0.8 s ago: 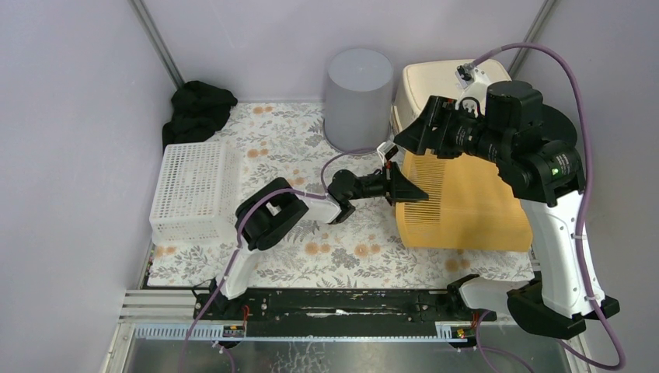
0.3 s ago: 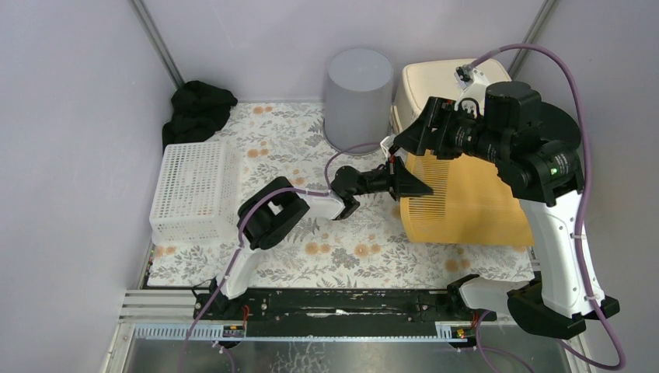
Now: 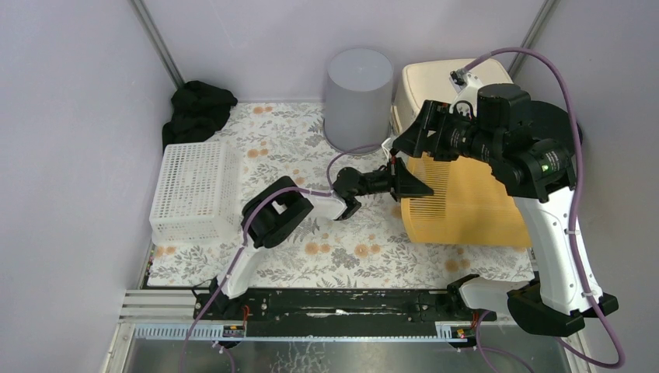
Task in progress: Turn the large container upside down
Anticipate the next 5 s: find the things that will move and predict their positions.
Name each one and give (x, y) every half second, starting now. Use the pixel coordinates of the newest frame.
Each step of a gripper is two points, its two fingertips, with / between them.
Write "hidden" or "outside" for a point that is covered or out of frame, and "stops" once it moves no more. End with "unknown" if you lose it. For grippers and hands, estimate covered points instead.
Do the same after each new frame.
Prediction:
yellow plastic bin: (465, 194) (464, 196) (459, 195) (451, 201) (442, 195) (430, 187) (413, 180) (407, 182) (407, 182) (405, 181) (390, 173)
robot's left gripper: (432, 185)/(432, 185) (429, 188)/(429, 188) (415, 190)/(414, 187) (395, 186)/(393, 180) (384, 187)/(383, 182) (365, 195)/(365, 189) (351, 208)/(353, 200) (340, 210)/(343, 201) (331, 210)/(338, 202) (326, 200)/(335, 193) (325, 192)/(334, 186)
robot's right gripper: (394, 142)/(417, 145) (393, 144)/(417, 147) (394, 147)/(417, 149) (393, 149)/(416, 151) (392, 148)/(416, 151) (392, 148)/(416, 151) (390, 154)/(414, 157) (394, 152)/(419, 155) (421, 147)/(450, 154) (424, 156)/(453, 163) (414, 148)/(440, 155)

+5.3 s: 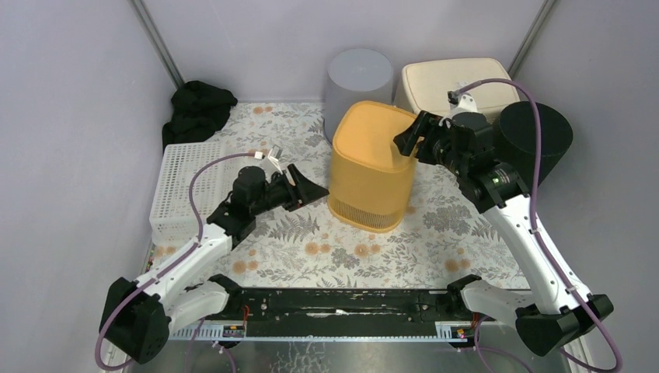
yellow plastic bin: (374, 166) (348, 161) (308, 152) (283, 134) (283, 121) (283, 115) stops
robot's left gripper: (320, 196)/(330, 190) (316, 200)/(326, 194) (311, 201)/(322, 195) (301, 208)/(315, 200) (293, 187)/(308, 179) (268, 167)/(288, 154) (248, 170)/(272, 157) (230, 173)/(257, 163) (228, 178)/(256, 172) stops
robot's right gripper: (394, 140)/(416, 147) (367, 139)/(384, 143) (326, 132)/(339, 134) (299, 118)/(316, 117) (360, 172)/(387, 173) (394, 183)/(423, 187) (413, 172)/(443, 177) (430, 176)/(459, 182) (445, 188)/(473, 197) (438, 187)/(466, 194) (438, 183)/(466, 190)

